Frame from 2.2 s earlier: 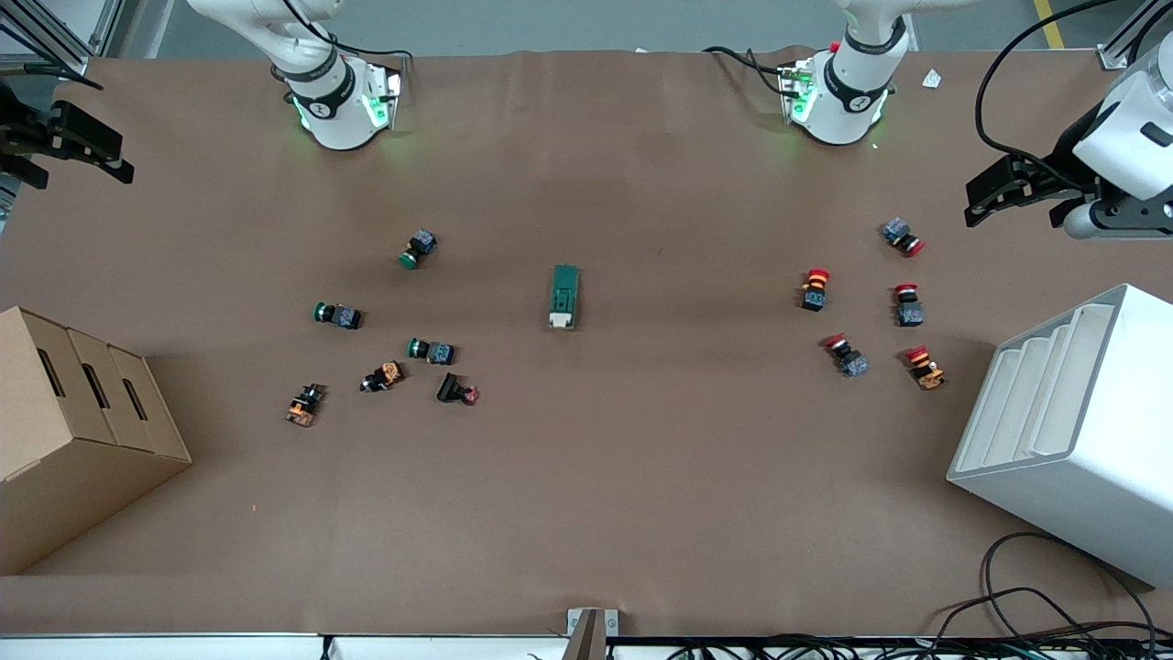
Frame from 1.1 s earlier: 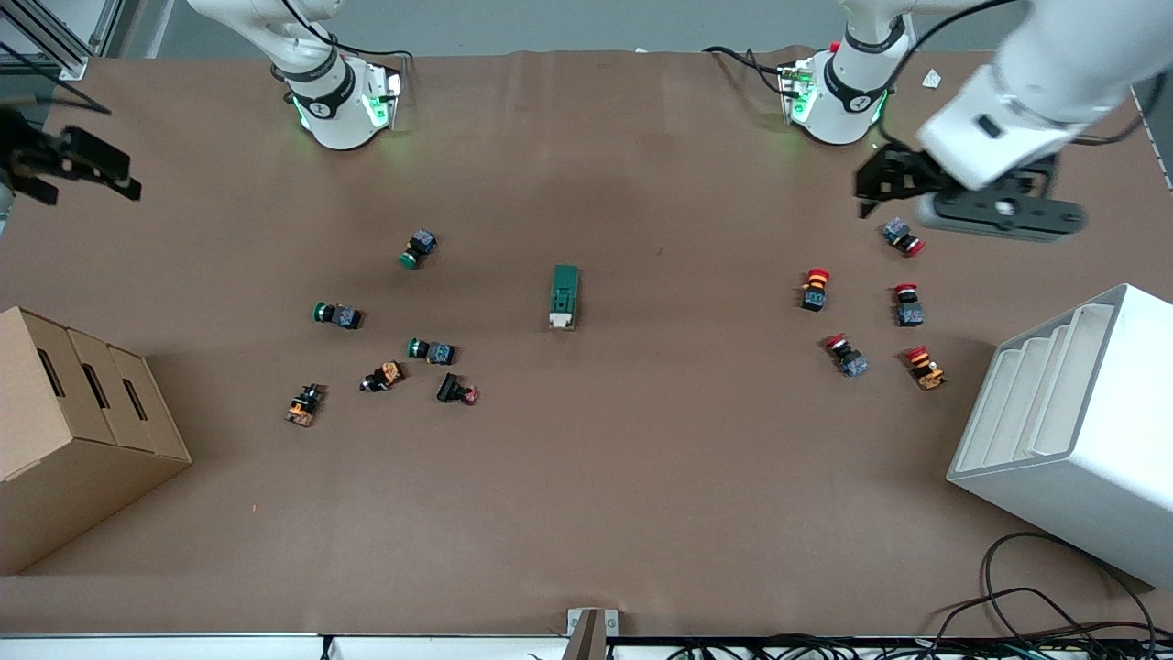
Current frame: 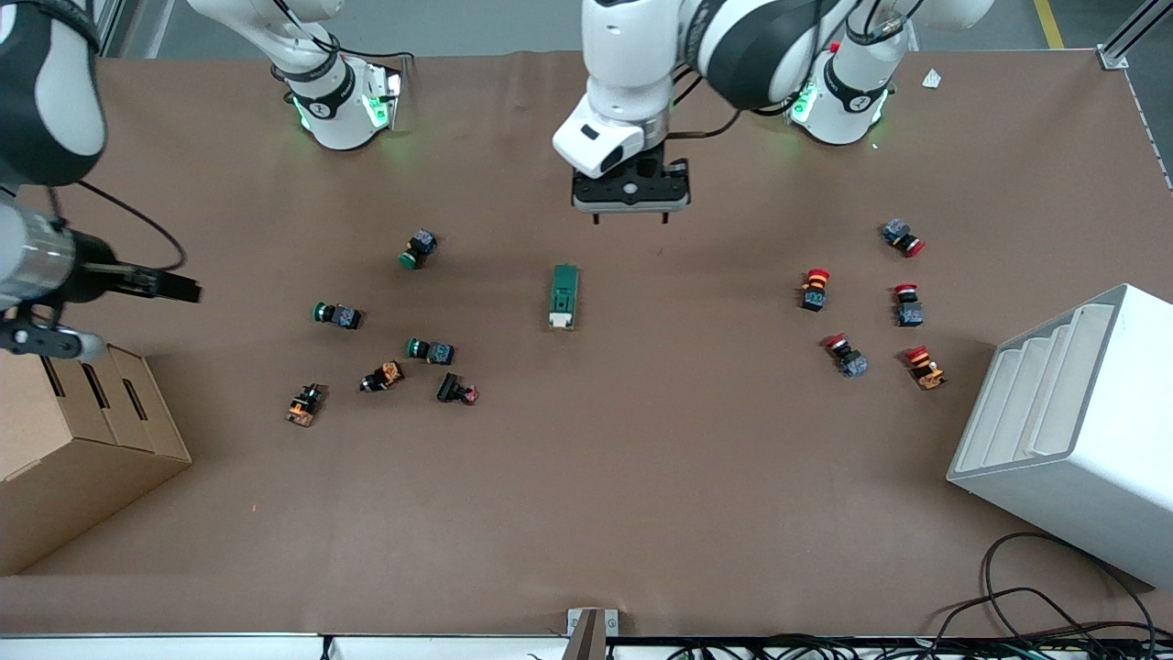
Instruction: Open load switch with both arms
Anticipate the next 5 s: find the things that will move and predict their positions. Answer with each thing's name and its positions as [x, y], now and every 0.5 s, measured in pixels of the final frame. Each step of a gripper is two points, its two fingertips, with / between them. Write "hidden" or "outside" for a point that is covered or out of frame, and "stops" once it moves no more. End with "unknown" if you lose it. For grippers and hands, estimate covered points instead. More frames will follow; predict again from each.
robot's left gripper: [598, 221]/[660, 220] [562, 249]/[616, 239] [541, 275]/[589, 264] [537, 286]/[582, 278] [542, 293]/[587, 291] [543, 303]/[587, 305] [542, 302]/[586, 305] [542, 302]/[586, 305] [542, 298]/[586, 302] stops
robot's right gripper: [136, 284]/[201, 295] [324, 290]/[372, 326] [456, 310]/[480, 358] [520, 318]/[533, 366] [545, 303]/[555, 350] [547, 278]/[558, 324] [544, 272]/[556, 318] [548, 268]/[560, 314] [548, 256]/[561, 303] [550, 248]/[563, 294] [546, 234]/[561, 279]

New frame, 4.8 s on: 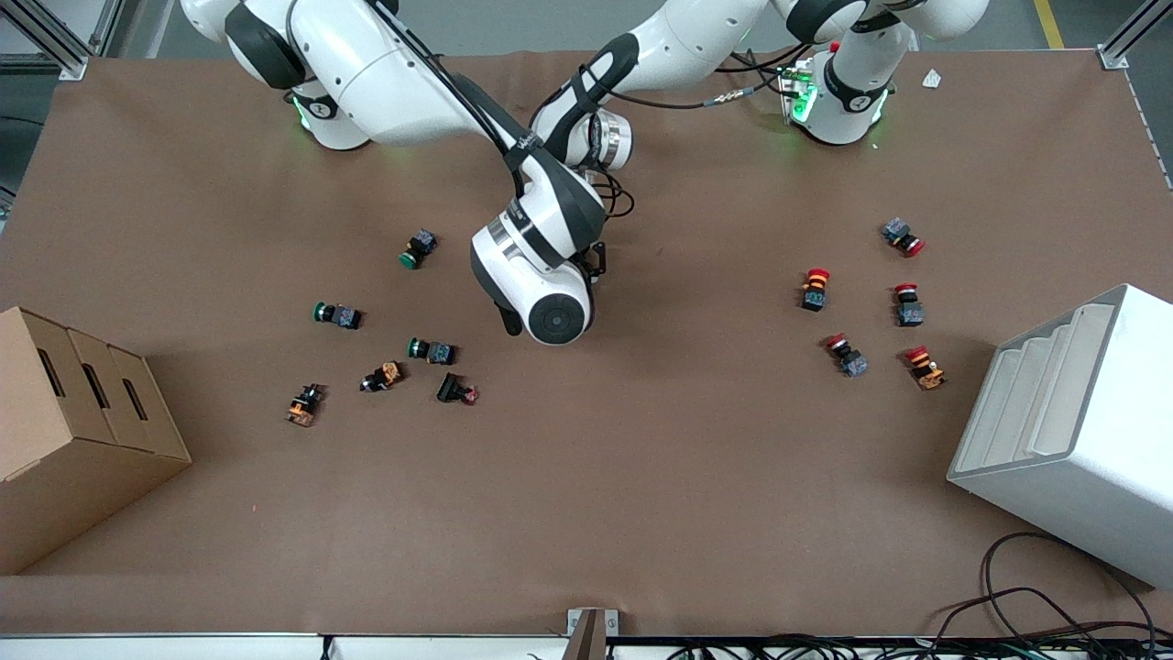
robot's left gripper: [543, 292]/[587, 295] [544, 288]/[587, 291] [545, 285]/[588, 288] [545, 284]/[588, 288] [545, 284]/[588, 288] [545, 278]/[588, 280] [536, 274]/[583, 276] [519, 276]/[574, 277] [558, 301]/[622, 300] [674, 279]/[746, 280] [861, 247]/[940, 249]
robot's right gripper: [547, 237]/[561, 282] [546, 231]/[561, 275] [546, 229]/[561, 272] [549, 228]/[564, 272] [543, 236]/[560, 279] [447, 294]/[484, 332] [309, 338]/[364, 362] [166, 358]/[231, 362] [108, 356]/[177, 357] [76, 338]/[150, 340] [75, 324]/[150, 325]

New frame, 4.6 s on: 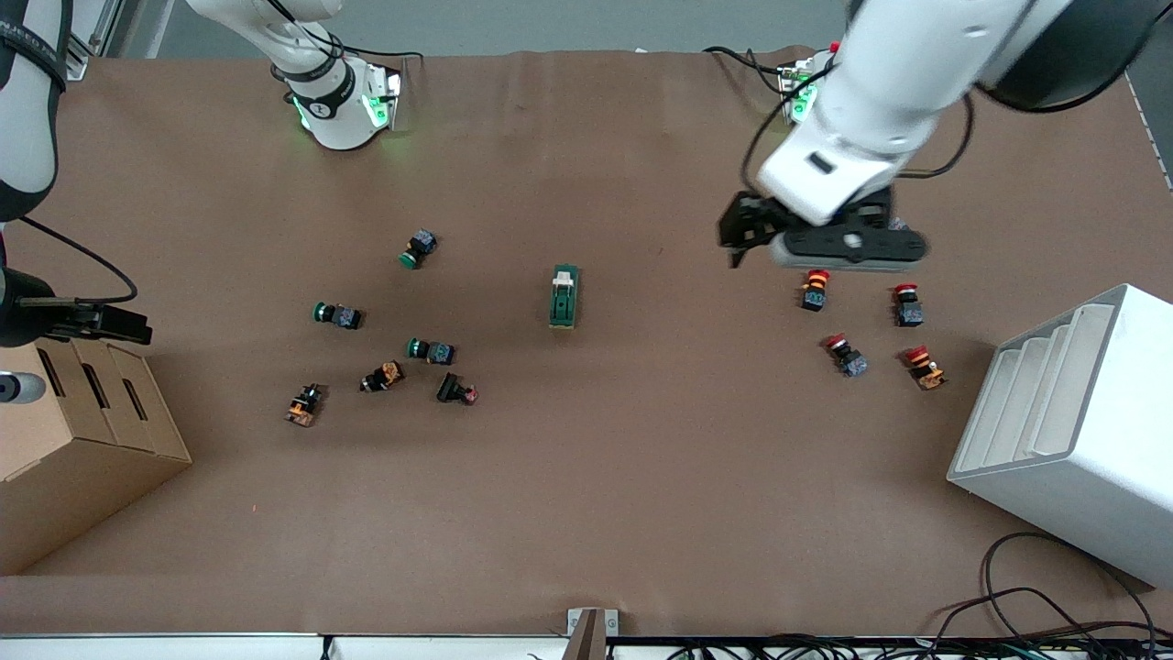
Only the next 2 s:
robot's left gripper: [733, 263]/[808, 267] [898, 235]/[978, 235] [977, 192]/[1058, 194] [980, 199]/[1059, 202] [964, 207]/[1043, 209]
robot's right gripper: [73, 335]/[147, 337] [80, 308]/[155, 308] [75, 288]/[150, 288] [70, 256]/[146, 256] [60, 203]/[137, 202]

